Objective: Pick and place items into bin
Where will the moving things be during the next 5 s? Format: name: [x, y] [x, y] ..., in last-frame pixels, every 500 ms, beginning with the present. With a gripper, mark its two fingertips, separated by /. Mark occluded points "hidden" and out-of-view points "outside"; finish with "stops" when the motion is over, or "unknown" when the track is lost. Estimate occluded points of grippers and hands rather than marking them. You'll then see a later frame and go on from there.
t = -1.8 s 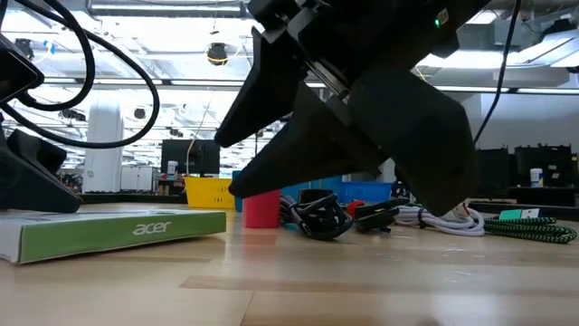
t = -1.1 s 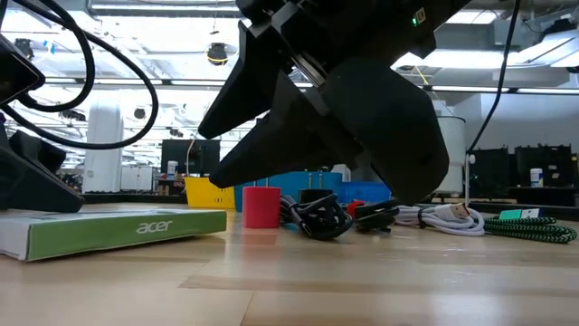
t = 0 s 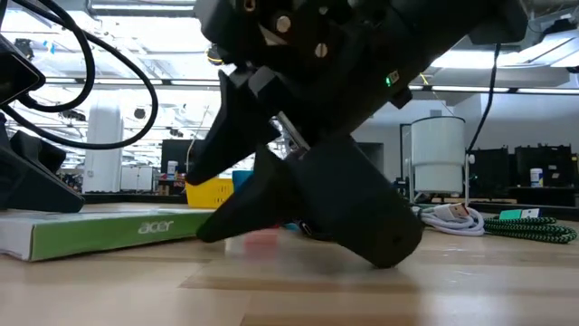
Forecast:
green and white Acer box: [94, 231] [96, 230] [96, 230] [104, 230] [106, 229] [104, 228] [100, 224] [98, 216] [106, 192] [116, 164] [126, 135]
robot's left gripper: [74, 213]/[74, 213] [74, 217]/[74, 217] [74, 218]/[74, 218] [76, 225]/[76, 225] [71, 237]/[71, 237] [75, 239]/[75, 239] [76, 240]/[76, 240] [78, 239]/[78, 239] [78, 239]/[78, 239] [81, 227]/[81, 227] [79, 189]/[79, 189]
robot's right gripper: [206, 237]/[193, 185] [192, 239]/[180, 187] [185, 238]/[174, 188] [183, 238]/[172, 188] [181, 239]/[172, 192] [179, 237]/[169, 195] [173, 224]/[163, 182] [170, 214]/[160, 173] [182, 219]/[170, 181] [176, 196]/[174, 190] [179, 146]/[177, 141]

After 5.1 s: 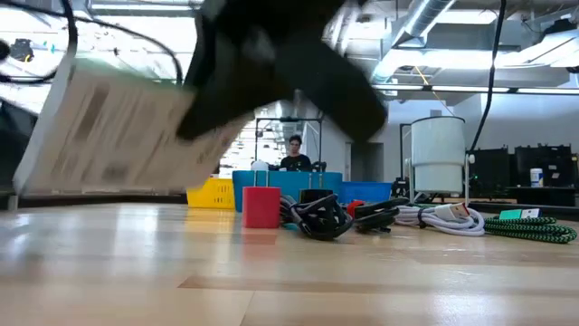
green and white Acer box: [128, 129] [197, 126] [265, 122] [334, 119] [345, 148] [355, 160] [360, 167] [363, 179] [373, 185] [368, 194] [368, 194]
robot's left gripper: [83, 165]/[83, 165] [169, 43]/[169, 43] [215, 27]/[215, 27] [223, 45]/[223, 45] [224, 54]/[224, 54] stops
robot's right gripper: [185, 125]/[183, 120] outside [317, 22]/[319, 23] [336, 120]/[338, 121] [347, 152]/[350, 152] [360, 154]/[363, 154] [357, 153]/[361, 153] [355, 153]/[362, 153] [356, 150]/[363, 150] [379, 106]/[384, 107] [385, 92]/[386, 94]

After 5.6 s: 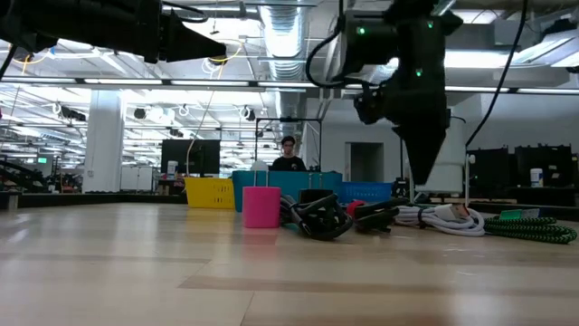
green and black braided cable: [502, 226] [502, 226] [502, 226] [500, 221] [499, 221] [498, 220] [496, 219] [496, 219] [496, 219] [489, 217] [441, 190]
robot's right gripper: [418, 185]/[420, 184] [416, 189]/[418, 191] [414, 190]/[416, 191] [437, 219]/[440, 219] [435, 226]/[437, 226] [434, 223]/[434, 223] [418, 192]/[418, 192] [435, 192]/[434, 192] [458, 225]/[454, 223] [458, 233]/[457, 232] [416, 188]/[416, 187]

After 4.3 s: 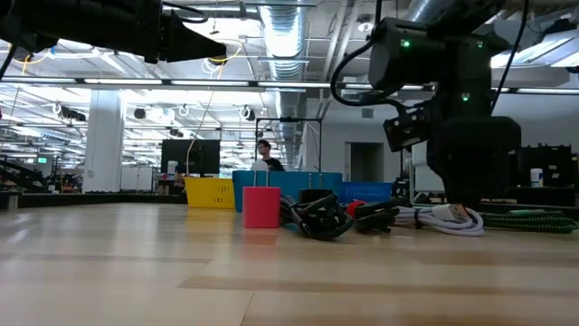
green and black braided cable: [497, 220] [472, 211] [379, 149] [300, 107] [274, 143] hidden hidden hidden hidden hidden hidden
white coiled USB cable: [436, 219] [436, 219] [436, 219] [436, 219] [436, 219] [436, 219] [436, 219] [436, 219] [432, 220] [428, 221] [422, 221]
black cable with red strap: [374, 215] [376, 215] [376, 215] [376, 215] [376, 215] [376, 215] [376, 215] [376, 215] [374, 215] [370, 215] [361, 215]
robot's right gripper: [461, 234]/[458, 232] [440, 219]/[440, 219] [343, 119]/[343, 119] [294, 104]/[294, 104] [276, 132]/[279, 133] [296, 135]/[300, 136] [384, 127]/[383, 129] [406, 153]/[404, 158] [409, 179]/[410, 185] [416, 221]/[416, 226] [407, 224]/[407, 226]

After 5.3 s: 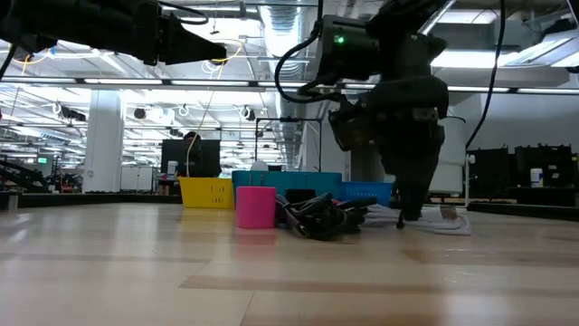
white coiled USB cable: [416, 218] [363, 151] [309, 121] [289, 134] hidden hidden hidden hidden hidden hidden hidden
robot's left gripper: [226, 52]/[226, 52] [226, 52]/[226, 52] [226, 49]/[226, 49] [226, 51]/[226, 51] [227, 44]/[227, 44] [237, 43]/[236, 43] [262, 58]/[250, 57] [281, 95]/[260, 92] [315, 121]/[293, 120] [336, 124]/[322, 122] [320, 128]/[303, 125]
robot's right gripper: [409, 218]/[409, 219] [376, 149]/[376, 149] [297, 98]/[297, 99] [295, 140]/[301, 140] [339, 123]/[341, 122] [428, 73]/[423, 75] [463, 104]/[455, 103] [479, 121]/[471, 120] [481, 91]/[476, 92] [483, 82]/[478, 84] [483, 83]/[479, 84]

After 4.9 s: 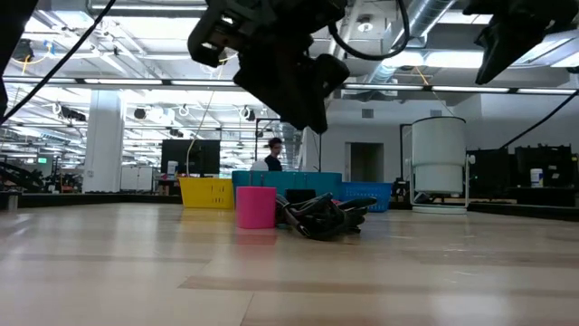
black bundled cable: [308, 216] [308, 216] [308, 216] [292, 216] [286, 199] [287, 149] [293, 147] [299, 146] [321, 173] [324, 177] [324, 177]
pink wall charger: [256, 206] [256, 206] [256, 206] [242, 207] [223, 207] stops
robot's left gripper: [320, 130]/[303, 126] [314, 181]/[293, 180] [305, 199]/[283, 197] [306, 212]/[284, 210] [301, 195]/[298, 195] [298, 144]/[297, 144] [304, 120]/[304, 120] [295, 127]/[295, 127] [307, 123]/[309, 121] [340, 87]/[343, 83] outside
robot's right gripper: [483, 83]/[479, 84] [483, 82]/[479, 84] [483, 82]/[478, 84] [482, 82]/[478, 83] [481, 81]/[477, 83] [479, 81]/[476, 82] [475, 82]/[472, 82] [475, 82]/[472, 82] [474, 81]/[473, 83] [453, 84]/[457, 87] [403, 115]/[407, 116]

